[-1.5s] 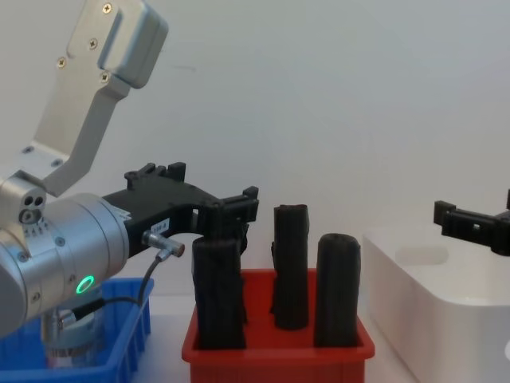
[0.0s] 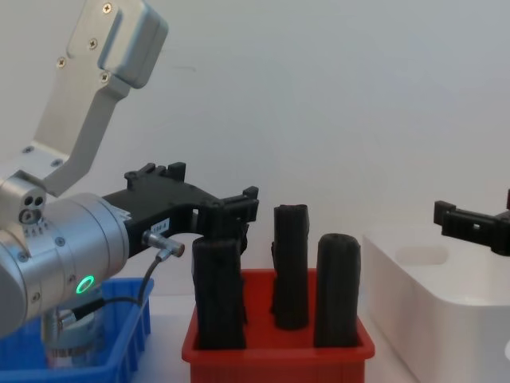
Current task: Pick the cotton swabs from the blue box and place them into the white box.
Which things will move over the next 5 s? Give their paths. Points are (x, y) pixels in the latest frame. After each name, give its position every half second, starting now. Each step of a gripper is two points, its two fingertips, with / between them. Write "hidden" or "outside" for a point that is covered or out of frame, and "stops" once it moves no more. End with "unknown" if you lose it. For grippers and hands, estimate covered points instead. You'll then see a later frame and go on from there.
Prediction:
right gripper: (440, 211)/(508, 198) (440, 211)/(508, 198) (440, 211)/(508, 198) (440, 211)/(508, 198) (416, 208)/(482, 193) (385, 214)/(450, 196) (334, 246)/(403, 226) (309, 261)/(373, 240) (289, 273)/(350, 252) (287, 277)/(342, 259) (296, 272)/(340, 258)

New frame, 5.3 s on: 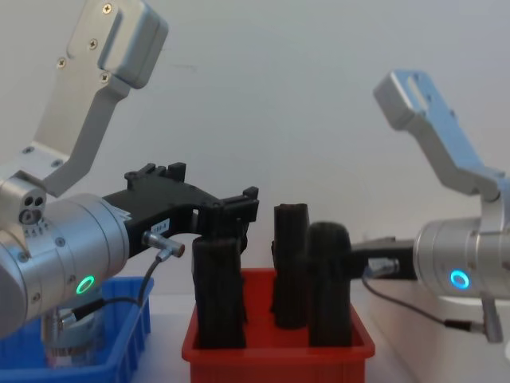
black garbage bag roll: (329, 302) (337, 235) (397, 173) (459, 128) hidden hidden hidden hidden hidden hidden hidden
left gripper: (180, 170)/(253, 195) (180, 170)/(253, 195) (180, 170)/(253, 195) (180, 170)/(253, 195) (180, 170)/(253, 195) (166, 173)/(240, 198) (97, 189)/(175, 212) (28, 206)/(109, 226) (29, 222)/(108, 241) (56, 246)/(129, 263) (49, 271)/(119, 287)
right gripper: (298, 266)/(341, 252) (312, 191)/(356, 180) (373, 132)/(421, 123) (437, 91)/(488, 83) (452, 122)/(500, 113) (464, 148)/(508, 138) (465, 151)/(508, 140) (466, 154)/(508, 143) stops

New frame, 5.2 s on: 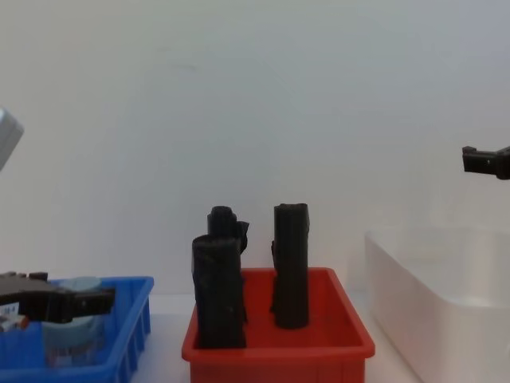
blue-lidded cotton swab jar: (72, 350) (72, 350) (73, 349) (71, 349) (70, 348) (75, 330) (104, 248) (134, 165) (184, 89) (264, 26) (348, 0)
left gripper: (41, 279)/(110, 295) (34, 298)/(101, 310) (33, 311)/(99, 322) (35, 314)/(98, 323) (37, 317)/(97, 325) (44, 303)/(102, 310) (75, 216)/(132, 225) (105, 130)/(162, 141) (156, 61)/(213, 71) (238, 17)/(294, 20) (328, 0)/(380, 0)
right gripper: (467, 155)/(508, 144) (467, 155)/(508, 144) (467, 155)/(508, 144) (467, 155)/(508, 144) (467, 155)/(508, 144) (464, 155)/(508, 143) (451, 155)/(502, 138) (437, 156)/(496, 133) (415, 156)/(477, 128) (381, 156)/(441, 124) (340, 137)/(401, 101)

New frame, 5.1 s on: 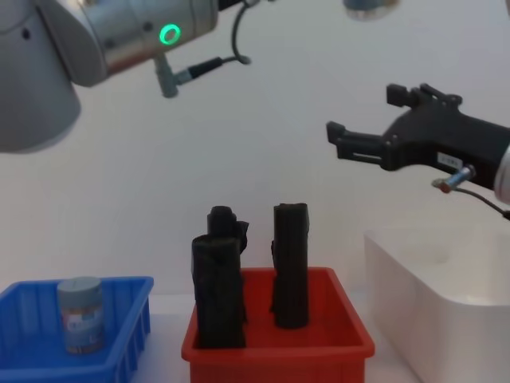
blue-lidded cotton swab jar: (365, 0) (393, 2) (382, 9) (384, 15) (388, 27) (386, 35) (387, 36) (387, 36) stops
left gripper: (347, 0)/(398, 0) (378, 0)/(426, 0) (366, 0)/(415, 0) (369, 0)/(417, 0) (372, 0)/(420, 0) (371, 0)/(418, 0) (371, 0)/(418, 1) (371, 1)/(418, 2) (371, 1)/(418, 2) (368, 1)/(420, 3) (356, 0)/(427, 7)
right gripper: (331, 131)/(392, 94) (318, 104)/(382, 63) (331, 117)/(393, 71) (340, 113)/(403, 66) (348, 96)/(414, 50) (355, 83)/(422, 34) (358, 78)/(421, 35) (361, 74)/(419, 37) (364, 70)/(418, 37) (364, 70)/(418, 37) (367, 68)/(421, 35)

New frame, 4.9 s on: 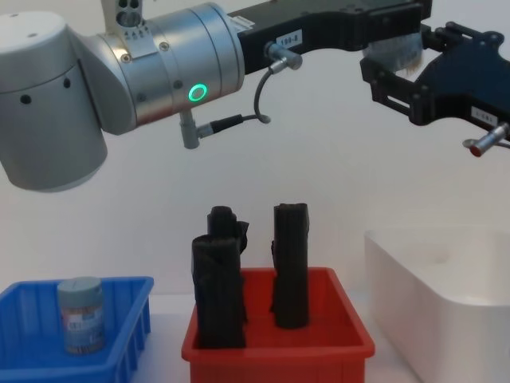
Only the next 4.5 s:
blue-lidded cotton swab jar: (389, 36) (400, 34) (461, 32) hidden hidden (499, 165) hidden hidden hidden hidden
right gripper: (365, 68)/(419, 35) (376, 66)/(430, 35) (436, 65)/(495, 41) outside outside (481, 199)/(508, 163) (418, 238)/(471, 191) (405, 250)/(453, 200) (393, 262)/(435, 209) (386, 269)/(424, 214)

